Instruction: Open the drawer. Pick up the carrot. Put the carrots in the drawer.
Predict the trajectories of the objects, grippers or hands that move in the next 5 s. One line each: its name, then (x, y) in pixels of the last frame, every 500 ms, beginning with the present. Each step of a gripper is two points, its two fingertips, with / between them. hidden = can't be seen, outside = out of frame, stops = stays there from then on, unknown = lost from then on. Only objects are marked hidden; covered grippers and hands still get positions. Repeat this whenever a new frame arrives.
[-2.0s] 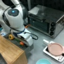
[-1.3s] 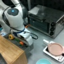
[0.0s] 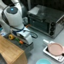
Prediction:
orange toy carrot: (21, 42) (21, 42) (21, 42) (21, 42) (21, 42) (21, 42) (22, 43) (23, 44) (23, 44) stops
gripper: (24, 43)/(21, 41) (24, 43)/(21, 41) (24, 43)/(21, 41) (24, 43)/(21, 41) (24, 43)/(21, 41) (24, 43)/(21, 41) (24, 43)/(21, 41) (25, 43)/(20, 41) (26, 44)/(19, 40) (26, 44)/(20, 40) (27, 42)/(23, 37)

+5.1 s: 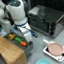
gripper: (28, 42)/(24, 36) (30, 39)/(29, 33) (29, 38)/(31, 32) (28, 37)/(31, 31) (27, 35)/(31, 29) (26, 36)/(31, 30) (26, 35)/(31, 30) (26, 34)/(31, 29) (26, 35)/(31, 30) (25, 35)/(30, 31) (24, 37)/(29, 32)

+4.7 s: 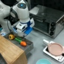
orange toy carrot: (23, 44) (23, 44) (23, 44) (21, 45) (20, 46) (18, 48) (18, 48) hidden hidden hidden hidden
gray drawer: (19, 42) (19, 43) (18, 43) (17, 44) (16, 45) (14, 47) stops
yellow bell pepper: (12, 37) (12, 37) (12, 37) (10, 38) (9, 39) (7, 40) stops
green toy cucumber: (19, 40) (18, 40) (18, 40) (17, 41) (15, 42) (13, 44) stops
gripper: (25, 36)/(30, 31) (23, 37)/(28, 32) (22, 38)/(28, 33) (21, 39)/(27, 33) (20, 40)/(25, 34) (18, 41)/(24, 35) (18, 41)/(24, 35) (18, 41)/(24, 36) (19, 39)/(25, 34) (21, 37)/(26, 32) (22, 36)/(27, 30)

